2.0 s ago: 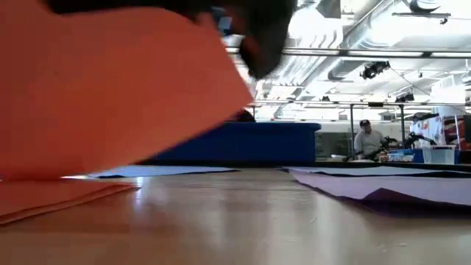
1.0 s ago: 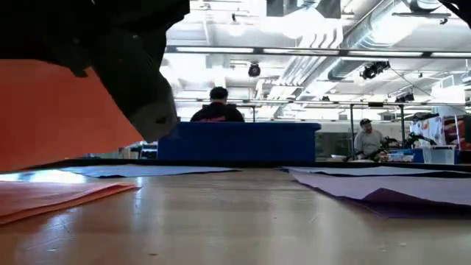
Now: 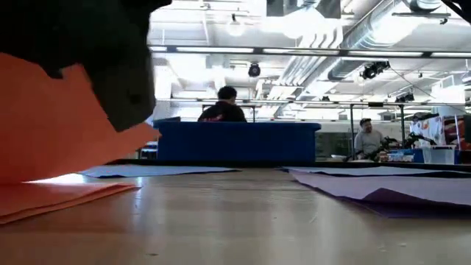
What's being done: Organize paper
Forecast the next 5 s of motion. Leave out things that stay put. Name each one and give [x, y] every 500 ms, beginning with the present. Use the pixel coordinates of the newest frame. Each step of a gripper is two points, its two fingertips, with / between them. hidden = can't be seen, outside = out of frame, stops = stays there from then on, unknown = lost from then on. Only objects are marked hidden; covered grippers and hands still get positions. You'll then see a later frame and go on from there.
orange paper sheet: [29, 129] [26, 144] [21, 130] [17, 130] [15, 143] [17, 170] [18, 191] [23, 193] [53, 200] [104, 196] [107, 193]
orange paper stack: [26, 198] [26, 198] [26, 198] [26, 198] [26, 198] [26, 198] [26, 198] [30, 200] [60, 210] [107, 207] [110, 201]
left gripper: outside outside outside outside outside outside outside outside outside [84, 191]/[93, 188] [102, 172]/[110, 169]
right gripper: [0, 48]/[0, 53] [0, 70]/[33, 92] [0, 24]/[25, 66] [0, 12]/[11, 56] [0, 7]/[0, 52] outside outside outside outside outside outside

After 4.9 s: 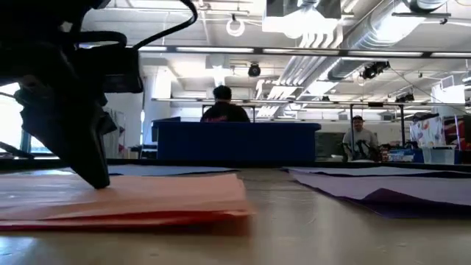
blue paper sheet: [149, 171] [149, 171] [149, 171] [150, 170] [153, 168] [155, 167] [159, 167] [165, 169] [168, 170] [167, 167] [166, 160]
left gripper: [99, 188]/[107, 185] [116, 107]/[122, 105] [121, 114]/[126, 112] [121, 147]/[125, 145] [122, 158]/[126, 156] [122, 169]/[126, 167] [123, 174]/[127, 172] [123, 174]/[127, 172] [124, 174]/[128, 172] stops
right gripper: outside outside [252, 122]/[238, 108] [248, 127]/[233, 113] [242, 135]/[225, 120] [236, 143]/[216, 128] [241, 149]/[221, 137] [253, 155]/[234, 147] [257, 162]/[237, 154] [245, 166]/[223, 154] [229, 151]/[205, 139]

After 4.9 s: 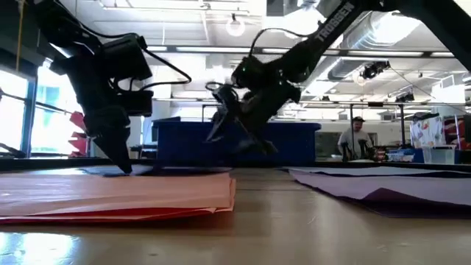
blue paper sheet: [166, 160] [168, 156] [168, 155] [169, 155] [175, 158] [235, 157] [294, 157] [353, 156] [372, 152] [382, 153] [390, 155]
left gripper: [127, 174]/[132, 172] [127, 174]/[132, 172] [127, 174]/[132, 172] [127, 174]/[132, 172] [127, 174]/[132, 172] [145, 147]/[149, 145] [163, 120]/[167, 118] [180, 93]/[184, 91] [180, 93]/[184, 91] [181, 95]/[185, 93] [182, 98]/[185, 96]
right gripper: [230, 152]/[206, 141] [227, 145]/[202, 131] [220, 138]/[199, 119] [228, 138]/[204, 124] [207, 129]/[200, 128] [268, 131]/[262, 131] [329, 133]/[325, 133] [391, 135]/[387, 135] [396, 138]/[393, 136] [403, 144]/[400, 142] [411, 151]/[408, 149]

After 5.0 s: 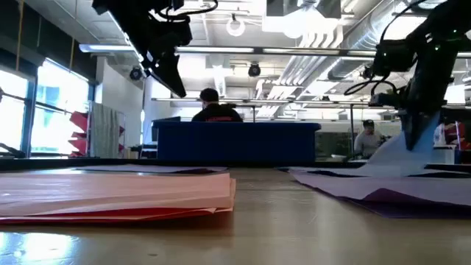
blue paper sheet: [390, 155] [388, 157] [386, 159] [386, 161] [386, 163] [382, 166] [375, 169] stops
left gripper: [182, 98]/[185, 96] [182, 100]/[186, 98] [183, 102]/[186, 100] [183, 102]/[186, 100] [183, 102]/[186, 100] [183, 102]/[186, 100] [175, 100]/[179, 97] [155, 112]/[159, 110] [134, 152]/[137, 152] [128, 169]/[132, 169] [134, 169]/[138, 169]
right gripper: [411, 151]/[408, 149] [407, 154]/[404, 152] [406, 157]/[402, 154] [414, 160]/[404, 156] [426, 161]/[407, 158] [434, 154]/[408, 154] [411, 128]/[387, 127] [352, 119]/[331, 112] [279, 157]/[259, 146] [244, 168]/[224, 155] [234, 161]/[215, 147]

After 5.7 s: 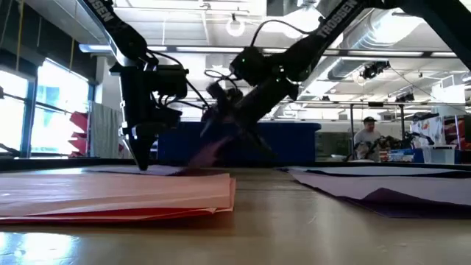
purple paper sheet: [169, 163] [171, 165] [254, 126] [423, 158] [423, 162] [432, 165] [432, 164] [432, 165] [434, 169] [431, 172] [429, 173]
left gripper: [142, 170]/[146, 169] [141, 168]/[144, 167] [164, 73]/[168, 71] [159, 68]/[163, 66] [164, 79]/[168, 78] stops
right gripper: [219, 152]/[201, 136] [213, 159]/[205, 158] [294, 89]/[290, 87] [436, 94]/[432, 92] [452, 89]/[447, 88] [467, 95]/[462, 92] [468, 93]/[463, 90] [468, 98]/[465, 95] [470, 108]/[470, 105] [470, 122]/[470, 119] [470, 127]/[470, 123]

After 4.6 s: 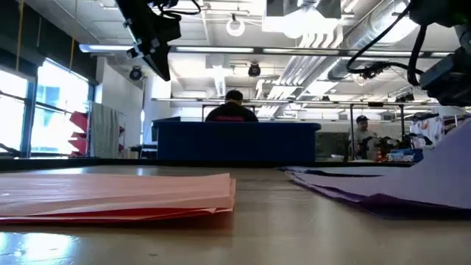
purple paper sheet: [431, 173] [429, 173] [427, 173] [413, 182] [405, 188] stops
left gripper: [166, 82]/[169, 80] [166, 82]/[169, 80] [166, 82]/[169, 80] [166, 82]/[170, 80] [161, 63]/[165, 60] [145, 35]/[148, 31] [126, 38]/[127, 34] [127, 67]/[128, 63] [127, 80]/[128, 75] [124, 69]/[124, 65] [121, 68]/[121, 63]
right gripper: [470, 125]/[470, 122] [470, 127]/[470, 124] [470, 129]/[470, 125] outside outside [394, 70]/[380, 46] [346, 76]/[349, 54] [353, 111]/[348, 94] [357, 125]/[351, 109] stops

